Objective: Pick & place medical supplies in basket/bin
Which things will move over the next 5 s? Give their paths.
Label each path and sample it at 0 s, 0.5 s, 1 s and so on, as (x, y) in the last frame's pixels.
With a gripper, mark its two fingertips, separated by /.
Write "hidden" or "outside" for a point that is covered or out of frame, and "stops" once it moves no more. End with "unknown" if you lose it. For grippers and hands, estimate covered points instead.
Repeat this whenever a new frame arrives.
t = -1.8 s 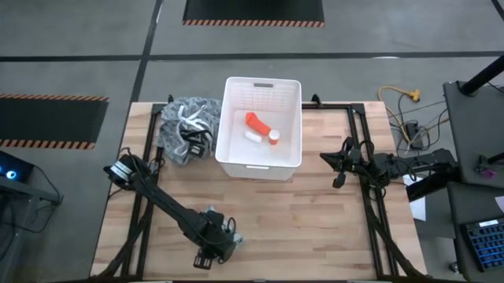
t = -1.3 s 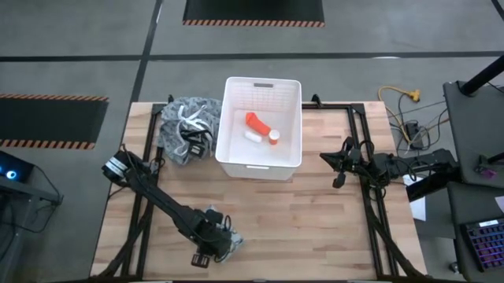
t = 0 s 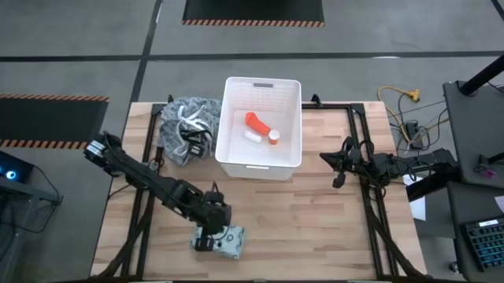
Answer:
gray-blue patterned pouch: (217, 240) (217, 240) (217, 240) (218, 240) (218, 241) (217, 240) (216, 238) (214, 234) (214, 228) (225, 222) (242, 210)
robot's left gripper: (224, 232)/(224, 232) (225, 235)/(222, 248) (222, 246)/(217, 260) (222, 247)/(217, 265) (222, 248)/(218, 262) (223, 251)/(223, 252) (219, 250)/(219, 250) (216, 244)/(216, 244) (217, 242)/(217, 242) (227, 233)/(227, 233) (241, 221)/(241, 221)

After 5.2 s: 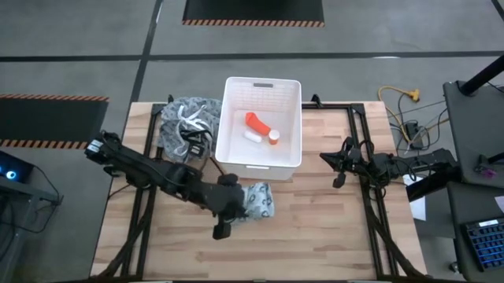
gray-blue patterned pouch: (249, 204) (261, 161) (261, 105) (257, 106) (251, 139) (251, 152) (253, 161) stops
robot's left gripper: (246, 215)/(246, 215) (259, 173)/(259, 173) (255, 111)/(255, 111) (256, 112)/(256, 112) (249, 147)/(249, 147) (248, 153)/(248, 154) (255, 142)/(253, 152) (249, 125)/(249, 128) (203, 144)/(203, 144) (193, 152)/(193, 152) (196, 156)/(196, 156)

